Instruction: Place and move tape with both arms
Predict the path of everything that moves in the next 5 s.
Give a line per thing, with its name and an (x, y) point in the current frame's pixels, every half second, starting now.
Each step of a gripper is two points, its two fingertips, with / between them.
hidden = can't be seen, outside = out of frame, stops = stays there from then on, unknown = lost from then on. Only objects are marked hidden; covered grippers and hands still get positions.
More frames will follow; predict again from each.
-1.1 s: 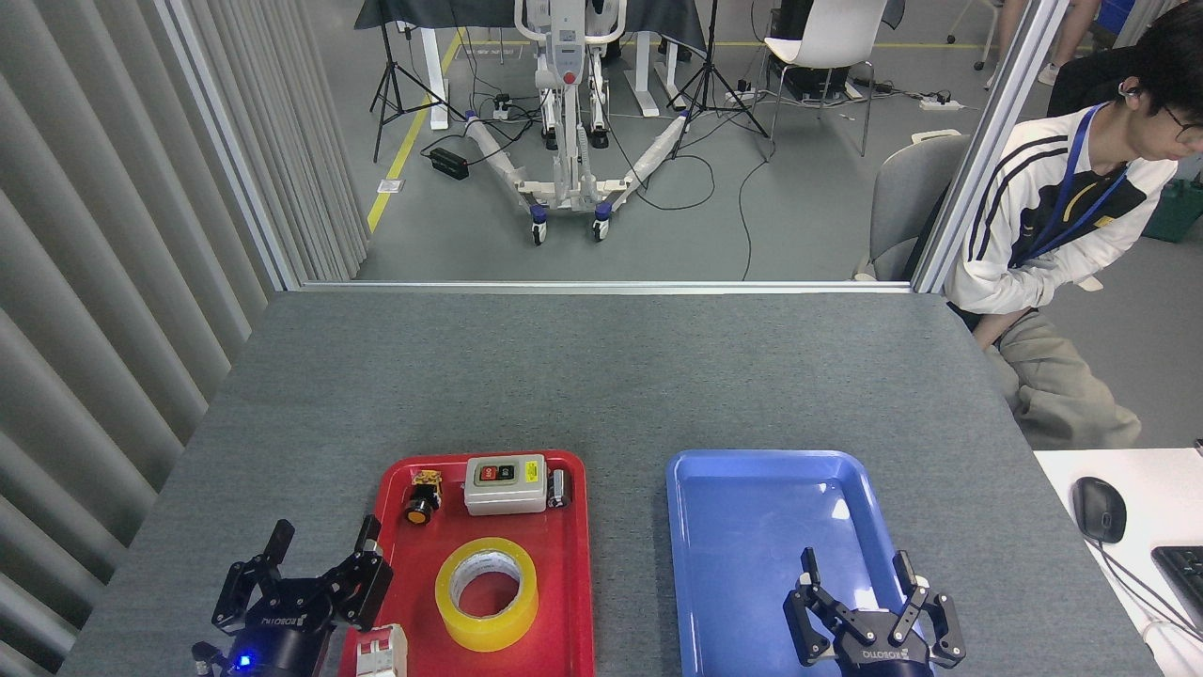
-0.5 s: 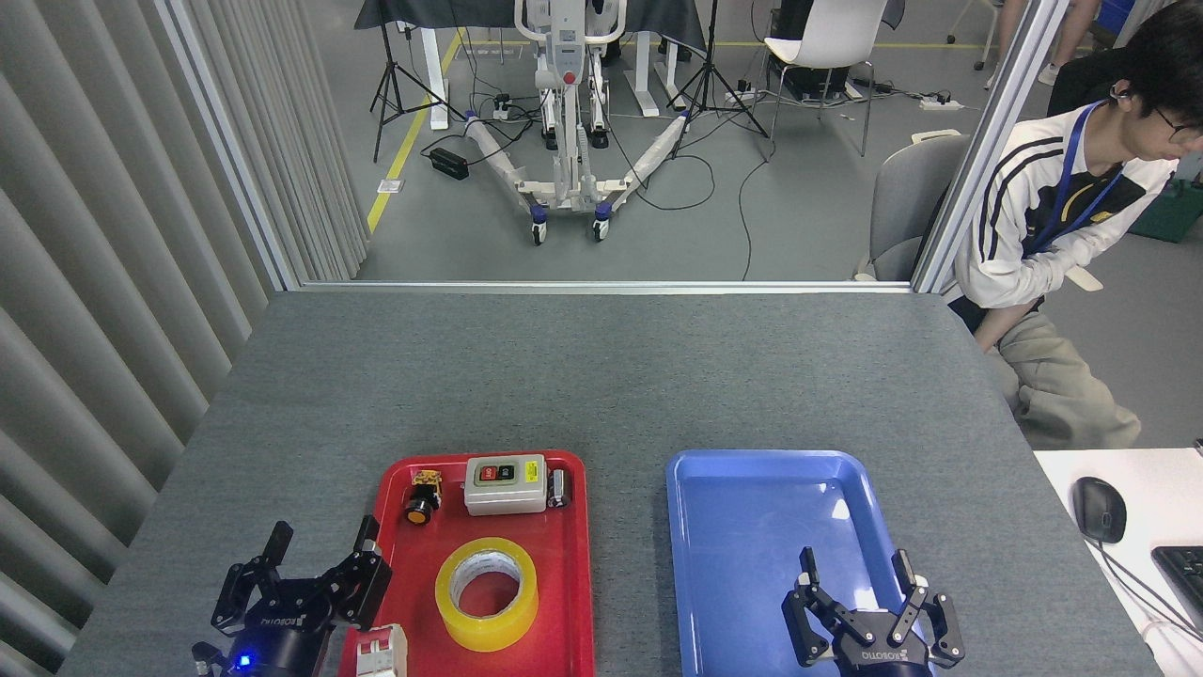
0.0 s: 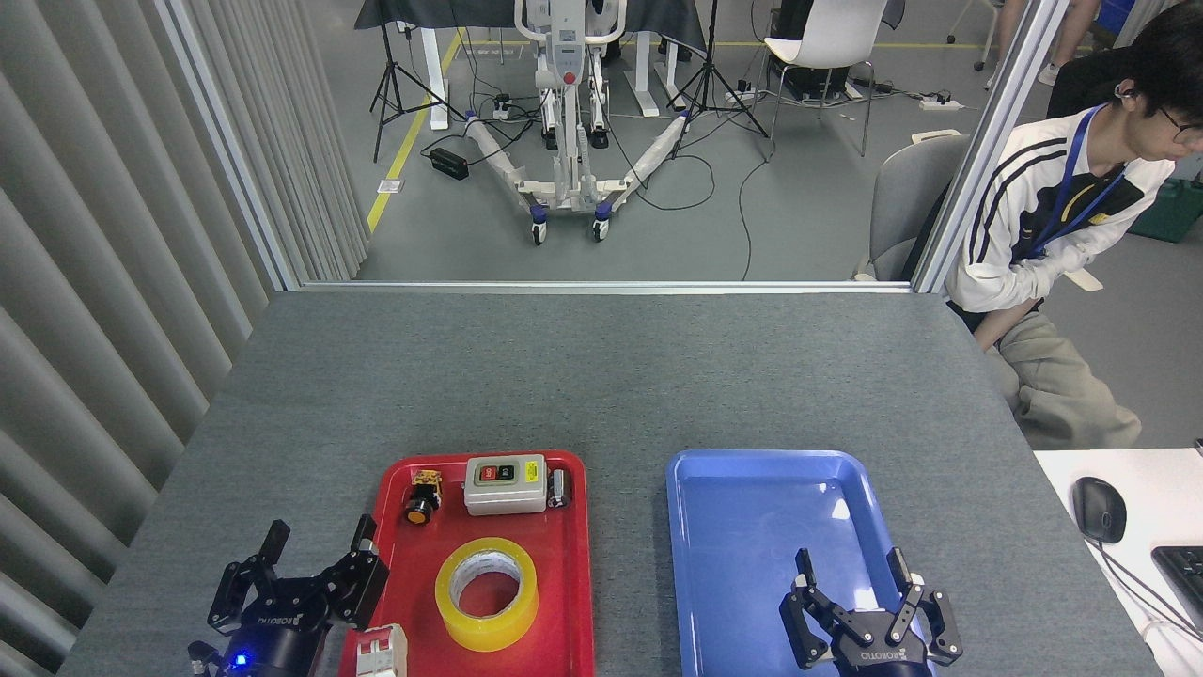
yellow tape roll: (487, 594) (487, 594) (487, 594) (487, 594) (487, 594) (488, 595) (507, 583) (591, 521) (630, 532) (663, 557) (684, 569)
robot's left gripper: (289, 518)/(368, 513) (297, 518)/(375, 514) (365, 533)/(436, 536) (404, 541)/(472, 546) (425, 555)/(492, 567) (446, 570)/(458, 574) (488, 551)/(488, 551) (590, 504)/(590, 504) (624, 511)/(624, 511) (654, 537)/(654, 537) (636, 528)/(666, 569)
robot's right gripper: (885, 550)/(801, 552) (887, 546)/(804, 547) (885, 537)/(803, 539) (893, 539)/(812, 537) (892, 536)/(810, 537) (891, 535)/(810, 547) (922, 540)/(838, 543) (912, 532)/(827, 536) (772, 554)/(715, 616) (659, 579)/(623, 637) (620, 619)/(620, 619)

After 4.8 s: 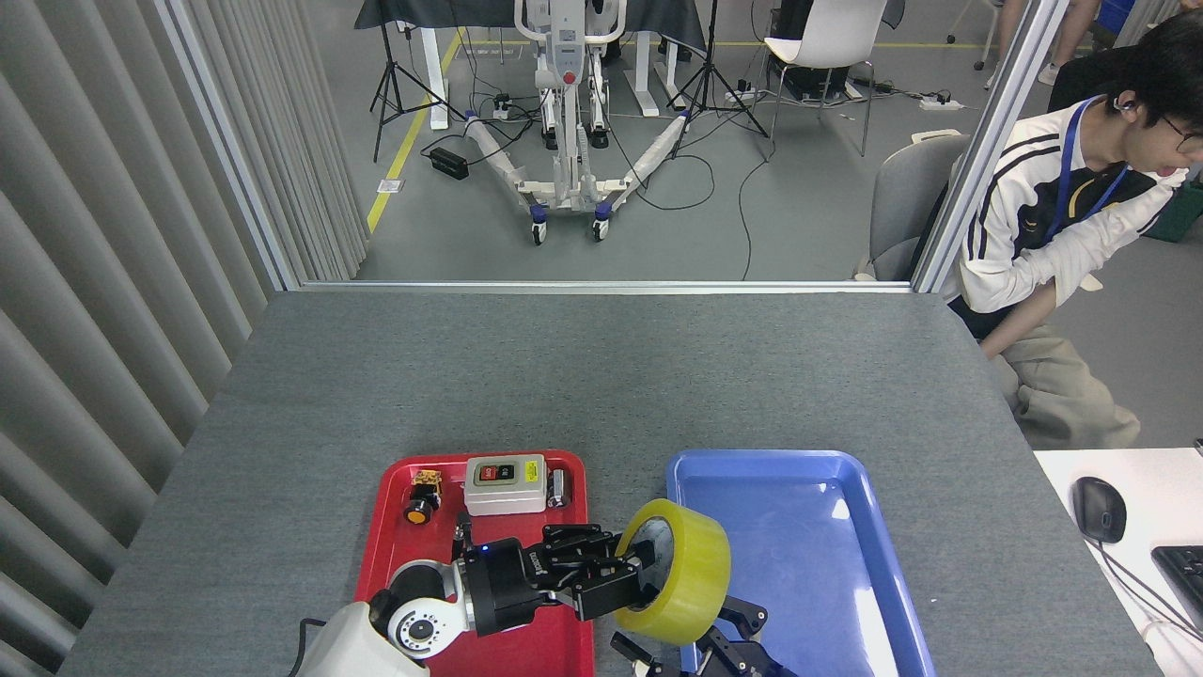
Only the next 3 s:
yellow tape roll: (671, 572) (705, 565) (773, 531) (806, 583) stops
robot's left gripper: (660, 540)/(664, 546) (618, 519)/(648, 558) (420, 465)/(485, 485) (407, 502)/(483, 520) (413, 506)/(488, 525) (402, 501)/(479, 518) (338, 510)/(414, 512)
robot's right gripper: (624, 610)/(617, 623) (645, 590)/(645, 590) (726, 535)/(726, 535) (798, 595)/(739, 629) (812, 539)/(742, 556) (878, 482)/(797, 489) (888, 500)/(804, 502)

